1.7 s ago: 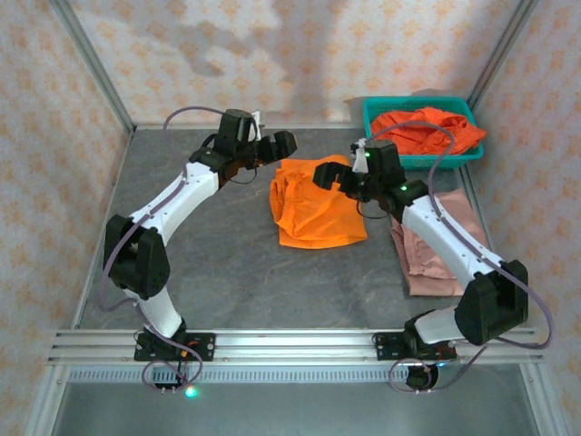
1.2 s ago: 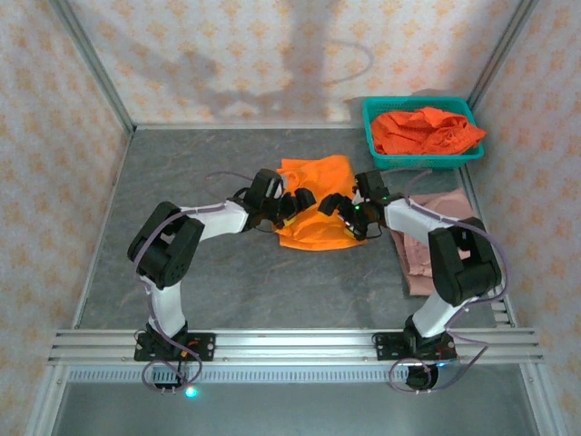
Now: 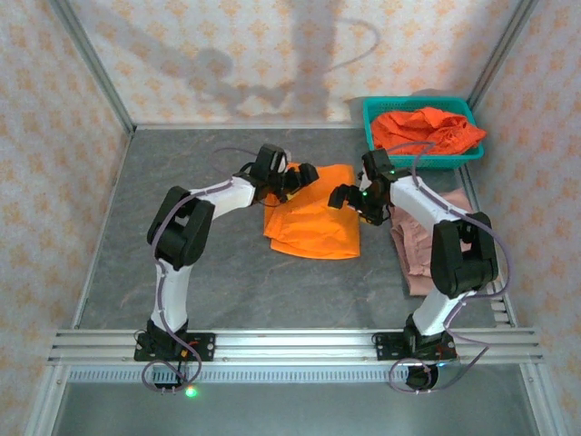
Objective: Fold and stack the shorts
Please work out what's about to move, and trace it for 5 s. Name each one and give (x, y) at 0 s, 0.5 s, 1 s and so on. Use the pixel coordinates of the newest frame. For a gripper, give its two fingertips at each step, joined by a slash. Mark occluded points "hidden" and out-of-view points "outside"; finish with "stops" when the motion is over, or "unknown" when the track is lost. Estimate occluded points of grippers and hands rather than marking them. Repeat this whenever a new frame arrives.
light orange shorts: (313, 212) (301, 204) (295, 200) (296, 201) (298, 203) (310, 205) (357, 214) (390, 227) (409, 224) (420, 220) (425, 222)
robot's left gripper: (298, 189)/(316, 176) (277, 177)/(295, 165) (281, 206)/(302, 195) (278, 215)/(299, 206) (276, 214)/(297, 205) (252, 173)/(278, 169) (223, 181)/(258, 180) (215, 189)/(250, 188) (216, 186)/(252, 185) (221, 188)/(256, 187) (223, 184)/(258, 185)
robot's right gripper: (334, 207)/(361, 218) (337, 215)/(363, 227) (327, 190)/(350, 201) (323, 187)/(341, 194) (318, 198)/(325, 200) (342, 200)/(342, 200) (390, 198)/(390, 198) (417, 199)/(417, 199) (427, 190)/(428, 190) (445, 185)/(445, 185) (461, 193)/(461, 193)

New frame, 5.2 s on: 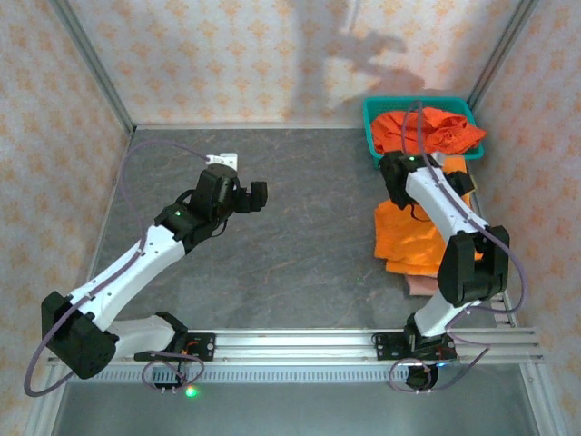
red-orange drawstring shorts: (424, 132) (424, 132) (424, 132) (423, 132) (422, 133) (411, 122) (395, 105) (346, 121) (287, 171) (283, 208) (283, 208)
robot's left gripper: (224, 184)/(259, 185) (214, 183)/(250, 184) (213, 181)/(249, 178) (208, 189)/(243, 184) (206, 192)/(241, 186) (206, 196)/(241, 190) (206, 197)/(241, 192) (202, 197)/(236, 190) (179, 194)/(212, 183) (190, 204)/(217, 184) (203, 228)/(222, 204)
robot's right gripper: (461, 197)/(474, 188) (431, 165)/(472, 173) (411, 117)/(441, 131) (430, 115)/(447, 138) (426, 135)/(428, 141) (425, 118)/(425, 119) (414, 69)/(414, 69) outside (307, 117)/(317, 117) (313, 174)/(344, 167) (270, 244)/(297, 227)

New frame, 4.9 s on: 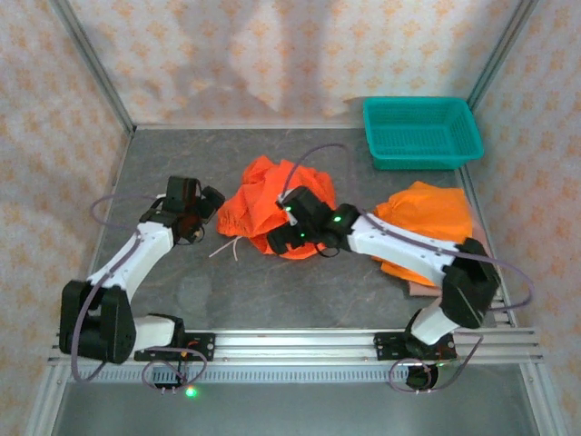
red-orange drawstring shorts: (283, 208) (283, 208) (259, 182) (204, 145) (156, 148) (136, 159) (135, 159) (182, 181) (229, 204) (248, 213) (256, 207)
robot's left gripper: (198, 225)/(217, 200) (221, 224)/(233, 207) (212, 188)/(212, 188) (127, 105)/(128, 105) (80, 69)/(80, 68) (32, 58)/(33, 57) (109, 35)/(110, 34) (262, 114)/(288, 116) (197, 106)/(234, 96) (179, 217)/(208, 198) (172, 227)/(198, 205)
robot's right gripper: (275, 238)/(303, 223) (270, 251)/(288, 238) (288, 228)/(288, 228) (253, 92)/(253, 92) (227, 141)/(227, 141) (143, 189)/(143, 189) (159, 189)/(159, 189) (293, 223)/(304, 236) (301, 219)/(330, 233) (275, 181)/(303, 178) (311, 175)/(311, 175)

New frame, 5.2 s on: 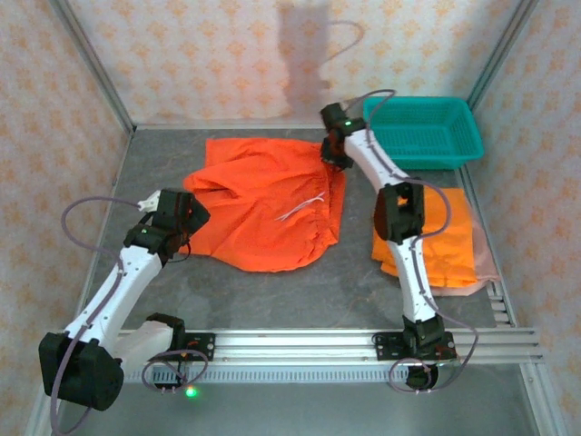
red-orange drawstring shorts: (261, 203) (261, 203) (262, 198) (263, 193) (256, 198) (254, 199) (254, 196) (251, 192) stops
robot's left gripper: (170, 234)/(196, 211) (171, 255)/(195, 232) (190, 253)/(200, 245) (191, 172)/(192, 172) (210, 169)/(228, 166) (161, 200)/(189, 180) (155, 223)/(181, 199) (161, 259)/(176, 238) (160, 249)/(169, 234) (165, 246)/(170, 238) (165, 227)/(168, 222)
robot's right gripper: (329, 162)/(336, 164) (301, 145)/(328, 157) (312, 181)/(340, 190) (299, 222)/(321, 225) (298, 231)/(321, 236) (302, 239)/(319, 248) (310, 234)/(313, 235) (310, 212)/(310, 212) (311, 215)/(311, 215) stops

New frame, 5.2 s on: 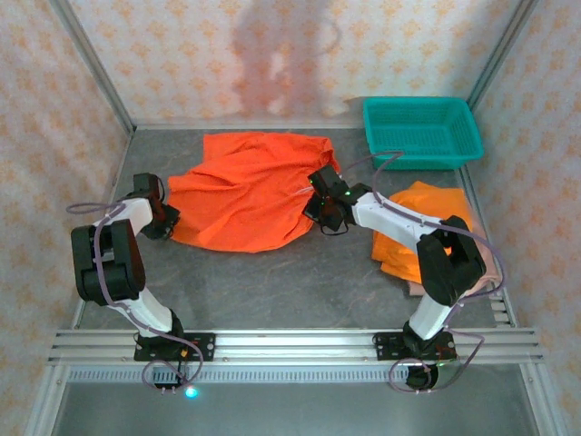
red-orange drawstring shorts: (251, 192) (251, 192) (251, 192) (251, 192) (251, 192) (240, 161) (229, 131) (218, 134) (216, 118) (205, 96) (211, 146)
robot's left gripper: (168, 231)/(172, 225) (163, 238)/(171, 227) (165, 242)/(173, 231) (166, 241)/(172, 234) (169, 235)/(169, 235) (138, 162)/(138, 162) (87, 75)/(87, 75) (59, 67)/(59, 67) (113, 93)/(113, 93) (54, 22)/(54, 22) (117, 163)/(117, 163)
robot's right gripper: (314, 215)/(314, 215) (314, 215)/(315, 215) (315, 217)/(315, 217) (315, 217)/(315, 217) (313, 218)/(313, 218) (327, 180)/(327, 180) (334, 94)/(334, 94) (340, 93)/(340, 93) (306, 99)/(306, 99) (319, 50)/(319, 50) (336, 145)/(336, 145)

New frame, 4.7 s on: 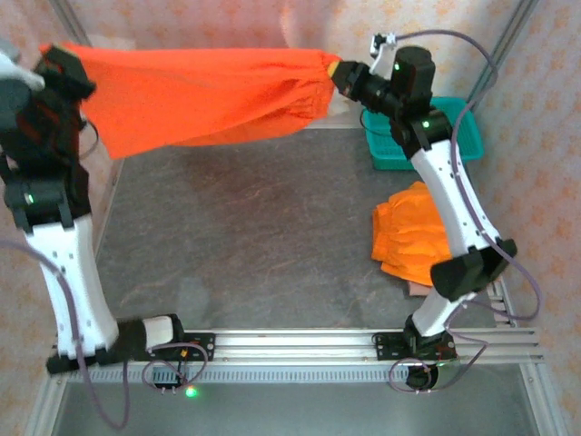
red-orange drawstring shorts: (194, 95) (223, 180) (238, 211) (244, 208) (248, 202) (250, 197) (247, 165) (250, 151) (250, 177) (238, 183) (247, 183)
robot's left gripper: (57, 48)/(57, 48) (130, 202)/(130, 202) (136, 188)/(136, 188) (165, 144)/(165, 144) (186, 135)/(186, 135) (196, 131)/(196, 131) (171, 79)/(171, 79) (168, 77)/(168, 77) (147, 141)/(147, 141) (157, 109)/(157, 109) (181, 114)/(181, 114)
robot's right gripper: (332, 69)/(332, 69) (340, 189)/(340, 189) (338, 220)/(338, 220) (338, 217)/(338, 217) (340, 215)/(340, 215) (340, 213)/(340, 213) (346, 167)/(346, 167) (345, 173)/(345, 173) (335, 215)/(336, 215) (334, 202)/(334, 202) (335, 203)/(336, 204)

